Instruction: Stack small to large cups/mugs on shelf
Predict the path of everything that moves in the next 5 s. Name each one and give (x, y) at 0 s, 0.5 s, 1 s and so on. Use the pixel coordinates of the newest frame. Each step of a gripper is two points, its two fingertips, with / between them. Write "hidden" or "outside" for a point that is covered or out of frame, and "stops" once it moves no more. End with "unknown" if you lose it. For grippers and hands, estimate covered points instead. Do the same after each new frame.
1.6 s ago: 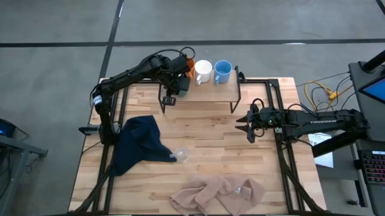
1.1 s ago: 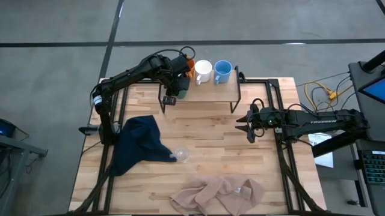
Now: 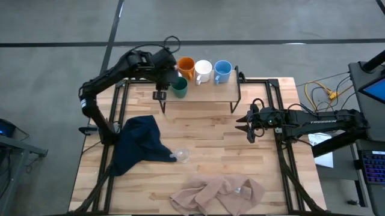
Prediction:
robot's left gripper: (170, 78)/(170, 83) (150, 65)/(151, 70) (148, 100)/(147, 106) (154, 116)/(153, 121) (157, 123)/(155, 128) (160, 132)/(159, 136) (159, 142)/(157, 144) (157, 154)/(155, 158) (163, 150)/(162, 153) (167, 155)/(165, 159) (170, 155)/(169, 159)

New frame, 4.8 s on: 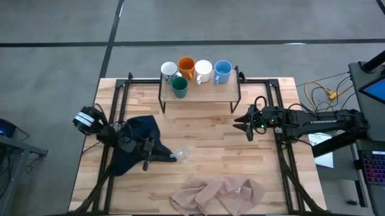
clear glass cup: (181, 155) (181, 155) (182, 155) (182, 155) (183, 156) (183, 156) (182, 139) (182, 122) (193, 112) (199, 105) (200, 98)
robot's left gripper: (168, 154)/(167, 158) (172, 156)/(171, 160) (173, 155)/(172, 159) (176, 157)/(175, 161) (177, 156)/(176, 159) (177, 157)/(177, 158) (179, 148)/(179, 148) (171, 123)/(171, 123) (185, 111)/(185, 111) (192, 103)/(192, 103) (194, 96)/(194, 96)

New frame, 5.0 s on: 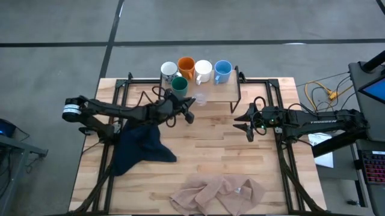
robot's left gripper: (194, 96)/(194, 96) (194, 94)/(194, 94) (197, 92)/(197, 92) (197, 92)/(197, 92) (198, 92)/(198, 92) (198, 92)/(198, 92) (198, 91)/(198, 92) (196, 88)/(198, 90) (196, 85)/(199, 88) (190, 72)/(193, 75) (165, 66)/(168, 70)

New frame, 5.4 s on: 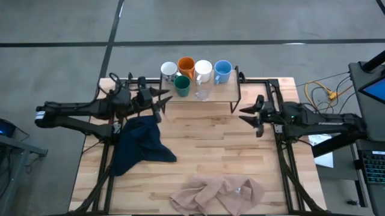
robot's left gripper: (167, 87)/(169, 91) (162, 100)/(164, 105) (159, 106)/(160, 110) (158, 109)/(159, 113) (157, 113)/(158, 117) (157, 115)/(158, 119) (160, 117)/(161, 121) (163, 117)/(165, 121) (166, 116)/(167, 120) (169, 118)/(170, 122) (170, 117)/(172, 121)
robot's right gripper: (238, 116)/(239, 111) (245, 122)/(245, 116) (249, 130)/(247, 124) (244, 134)/(242, 128) (240, 129)/(240, 124) (235, 133)/(235, 128) (232, 132)/(233, 126) (234, 133)/(234, 128) (235, 133)/(235, 127) (235, 128)/(236, 123) (235, 125)/(236, 120)

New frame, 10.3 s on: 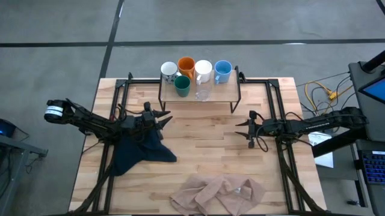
robot's left gripper: (170, 111)/(172, 114) (170, 111)/(172, 114) (170, 111)/(172, 114) (170, 110)/(171, 113) (165, 109)/(166, 113) (161, 111)/(162, 115) (159, 128)/(158, 132) (157, 127)/(156, 132) (150, 121)/(148, 125) (146, 118)/(144, 123) (155, 120)/(152, 123)
robot's right gripper: (235, 131)/(235, 126) (235, 131)/(235, 126) (235, 131)/(235, 126) (235, 132)/(235, 126) (235, 134)/(235, 128) (236, 142)/(236, 137) (237, 149)/(235, 143) (246, 158)/(244, 153) (255, 171)/(250, 166) (251, 167)/(247, 161) (251, 164)/(247, 158)

